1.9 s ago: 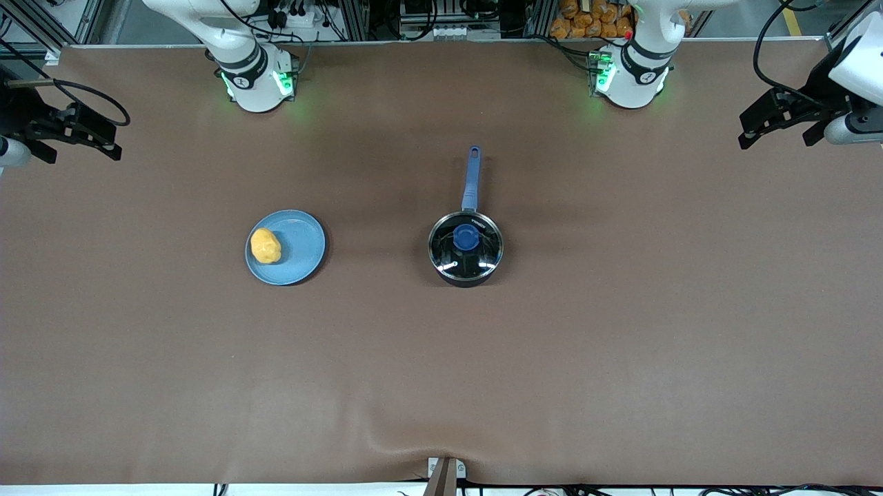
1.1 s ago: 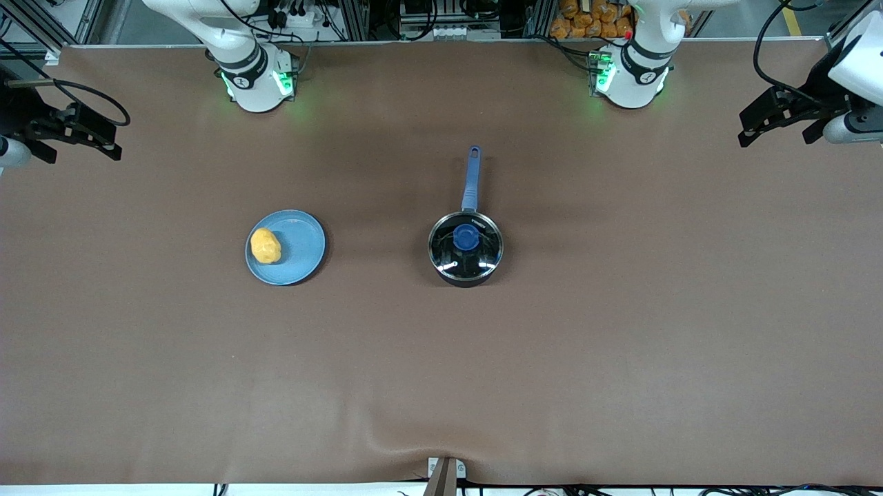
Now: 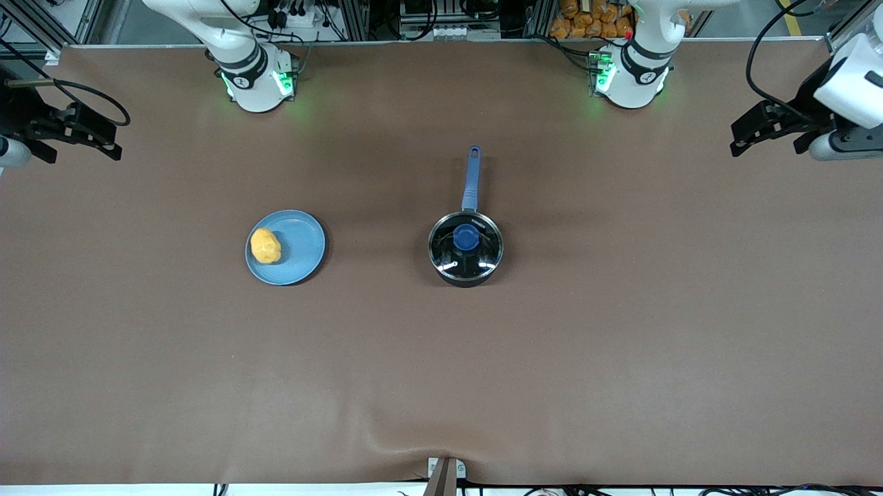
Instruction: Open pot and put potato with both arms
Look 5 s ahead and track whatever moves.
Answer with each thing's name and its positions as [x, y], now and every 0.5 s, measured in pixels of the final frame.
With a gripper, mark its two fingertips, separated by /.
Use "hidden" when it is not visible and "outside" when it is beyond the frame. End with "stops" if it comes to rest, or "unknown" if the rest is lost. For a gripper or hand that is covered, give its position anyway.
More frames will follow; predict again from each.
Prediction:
glass lid with blue knob: [465, 245] [465, 245] [465, 245] [465, 245] [465, 245] [465, 245] [465, 245] [466, 248] [521, 265] [587, 285] [653, 305]
robot's left gripper: [733, 153]/[791, 150] [611, 172]/[665, 172] [494, 195]/[541, 197] [458, 221]/[499, 221] [449, 230]/[488, 231] [445, 232]/[482, 233] [447, 233]/[478, 234] [452, 236]/[477, 237] [486, 243]/[513, 241] [605, 281]/[635, 280] [659, 299]/[684, 298]
robot's right gripper: [58, 158]/[118, 154] [58, 157]/[118, 154] [59, 157]/[119, 154] [59, 157]/[119, 154] [59, 157]/[119, 154] [59, 157]/[119, 154] [59, 157]/[119, 154] [59, 157]/[119, 154] [59, 157]/[119, 154] [75, 173]/[132, 169] [129, 191]/[179, 184]

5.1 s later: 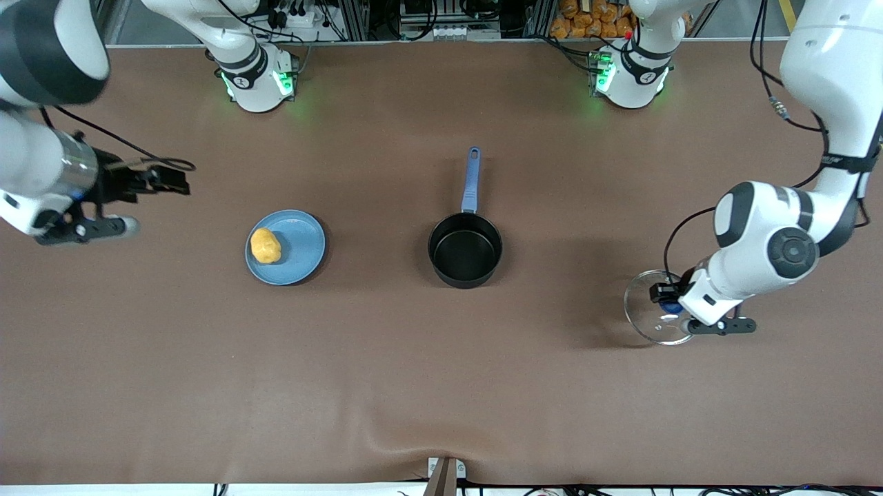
yellow potato: [265, 247] [265, 247] [266, 247] [268, 248] [275, 248] [335, 247] [395, 247] [429, 247] [463, 248] [470, 248] [470, 248]
robot's left gripper: [655, 299]/[680, 298] [650, 298]/[674, 299] [652, 307]/[690, 307] [689, 325]/[734, 324] [722, 312]/[773, 308] [745, 273]/[801, 267] [752, 225]/[811, 218] [748, 200]/[805, 192] [755, 176]/[810, 167] stops
robot's right gripper: [138, 197]/[186, 189] [210, 237]/[249, 227] [243, 243]/[278, 231] [253, 252]/[285, 240] [257, 252]/[281, 243] [315, 249]/[344, 242] [424, 244]/[453, 241] [454, 240]/[481, 236] [458, 251]/[483, 248] [454, 253]/[484, 251] [455, 249]/[493, 249]

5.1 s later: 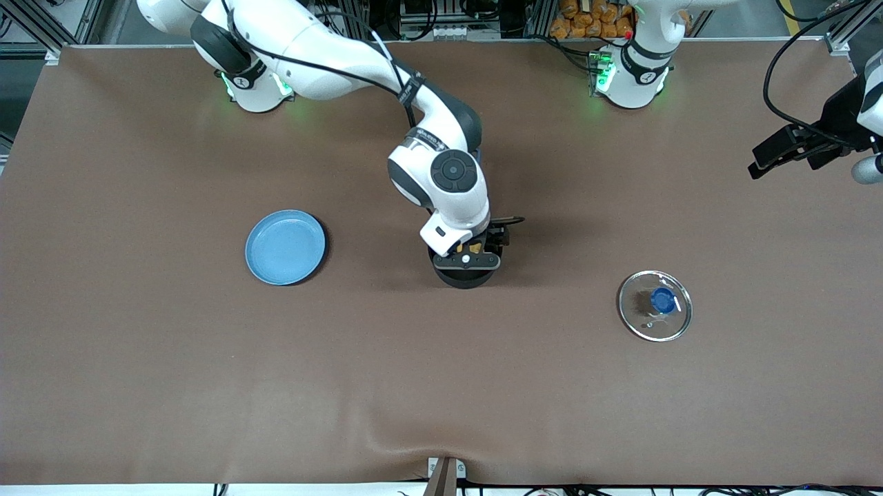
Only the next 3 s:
robot's left gripper: [754, 174]/[808, 165] [754, 174]/[809, 164] [754, 172]/[808, 163] [753, 172]/[807, 163] [752, 166]/[806, 157] [749, 160]/[803, 151] [734, 155]/[789, 149]
robot's right gripper: [456, 247]/[494, 247] [412, 260]/[456, 267] [296, 307]/[337, 325] [168, 292]/[213, 309] [66, 200]/[128, 204] [80, 143]/[141, 147] [67, 156]/[129, 155]

